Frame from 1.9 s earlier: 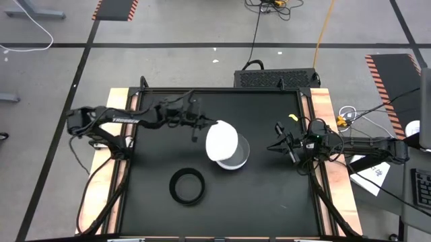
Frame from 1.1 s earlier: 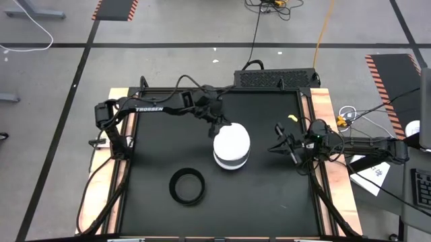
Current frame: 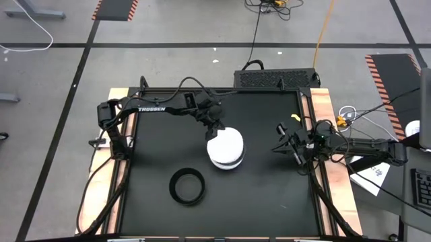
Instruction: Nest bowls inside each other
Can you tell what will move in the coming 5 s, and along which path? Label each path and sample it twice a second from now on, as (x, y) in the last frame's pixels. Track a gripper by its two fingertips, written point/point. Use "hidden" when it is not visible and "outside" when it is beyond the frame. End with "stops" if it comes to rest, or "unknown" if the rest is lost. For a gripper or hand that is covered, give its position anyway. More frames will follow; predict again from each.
white bowl: (225, 146) (216, 146) (215, 147) (214, 148) stops
gray and white bowl: (228, 151) (217, 149) (216, 151) stops
left gripper: (224, 130)/(226, 128) (214, 131)/(216, 129) (213, 132)/(215, 130) (213, 133)/(215, 131) (211, 134)/(213, 132) (213, 134)/(215, 132) (213, 134)/(215, 132) (212, 136)/(216, 131) (212, 137)/(217, 131) (213, 139)/(219, 130) (207, 130)/(208, 118)

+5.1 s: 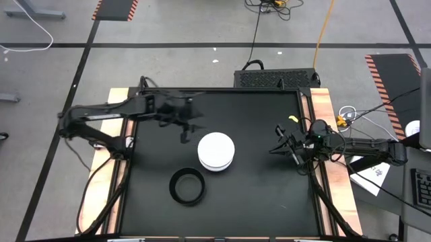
left gripper: (205, 128)/(205, 115) (182, 129)/(181, 118) (176, 134)/(174, 124) (176, 140)/(174, 130) (175, 145)/(175, 136) (172, 159)/(176, 149) (171, 167)/(176, 157) (177, 175)/(182, 164) (182, 173)/(186, 163) (181, 172)/(184, 162) (180, 174)/(183, 165)

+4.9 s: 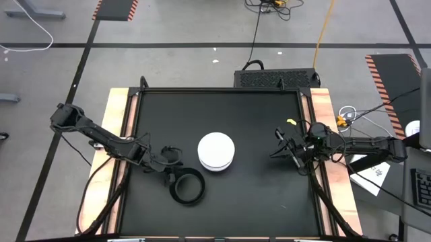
black bowl: (187, 186) (186, 186) (184, 185) (183, 184) (180, 180) (177, 176) (175, 172) (173, 167) (174, 164) (175, 157) (192, 148)
left gripper: (180, 175)/(183, 165) (179, 173)/(181, 166) (178, 171)/(180, 167) (177, 169)/(179, 166) (176, 164)/(178, 161) (176, 159)/(177, 156) (175, 154)/(176, 151) (174, 149)/(174, 147) (174, 146)/(175, 144) (175, 140)/(175, 138) (194, 130)/(194, 128)

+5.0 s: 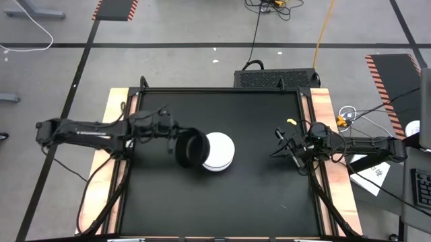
white bowl: (216, 151) (216, 151) (216, 151) (216, 151) (216, 155) (217, 161) stops
gray and white bowl: (216, 153) (216, 153) (216, 153) (216, 154) (216, 157) (217, 163) stops
black bowl: (192, 148) (212, 139) (214, 141) (214, 148) (216, 152) (217, 158) stops
left gripper: (194, 130)/(194, 128) (213, 123)/(213, 121) (214, 126)/(215, 124) (213, 133)/(214, 131) (214, 139)/(215, 136) (215, 145)/(216, 143) (215, 147)/(217, 143) (217, 152)/(220, 141) (220, 155)/(222, 144) (206, 155)/(206, 145) (193, 151)/(193, 146)

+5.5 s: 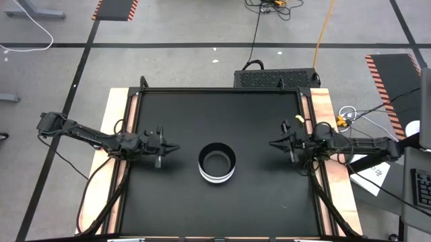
left gripper: (181, 148)/(181, 146) (180, 145)/(180, 143) (176, 143)/(176, 142) (170, 141)/(169, 140) (165, 138)/(164, 136) (164, 132)/(164, 130) (168, 134)/(167, 132) (168, 138)/(168, 137) stops

